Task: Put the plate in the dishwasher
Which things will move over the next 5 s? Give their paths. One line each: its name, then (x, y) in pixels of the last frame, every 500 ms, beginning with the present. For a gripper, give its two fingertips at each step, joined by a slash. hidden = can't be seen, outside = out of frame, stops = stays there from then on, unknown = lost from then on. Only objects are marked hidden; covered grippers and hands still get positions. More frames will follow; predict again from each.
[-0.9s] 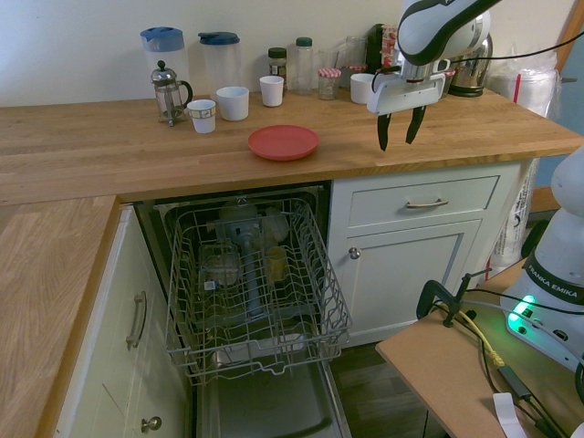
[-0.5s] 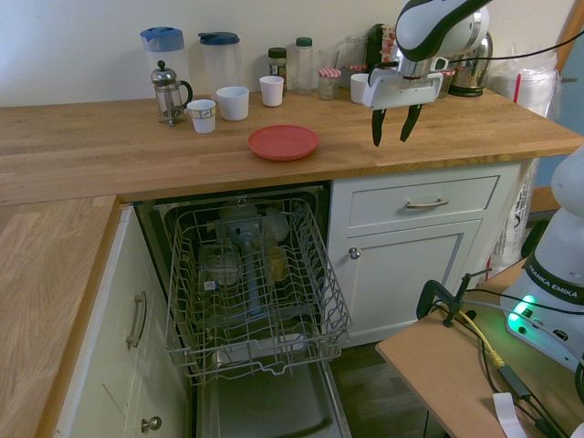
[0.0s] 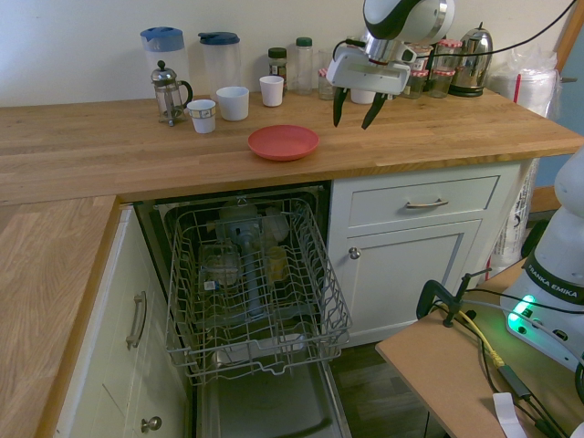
red plate: (283, 142) (283, 142) (283, 142) (283, 142) (283, 142) (279, 143) (276, 143) (276, 134) (278, 117) (265, 137) (243, 157)
robot gripper: (335, 127)/(363, 129) (308, 124)/(335, 132) (298, 130)/(325, 141) (294, 131)/(319, 142) (294, 132)/(318, 141) (300, 136)/(314, 141) (306, 139)/(310, 140) (307, 126)/(311, 125) (307, 100)/(310, 98) (283, 104)/(286, 100) (248, 129)/(250, 125)

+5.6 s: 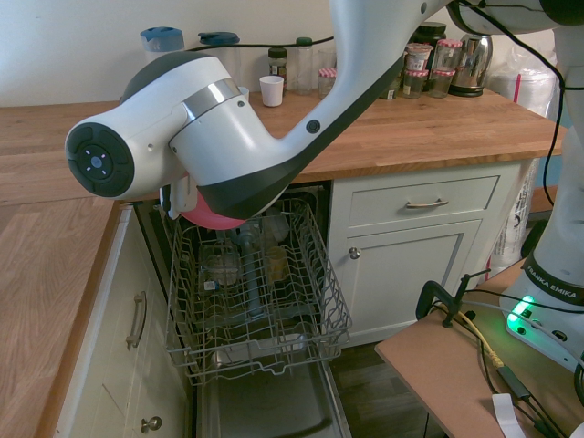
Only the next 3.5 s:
red plate: (217, 182) (214, 183) hidden (224, 277) (226, 292) (226, 297) (229, 300) (233, 301)
robot gripper: (206, 159)/(206, 154) (201, 200)/(201, 195) (203, 251)/(203, 247) (208, 274)/(207, 269) (209, 289)/(208, 284) (210, 301)/(207, 280) (208, 311)/(202, 274) (205, 314)/(199, 275)

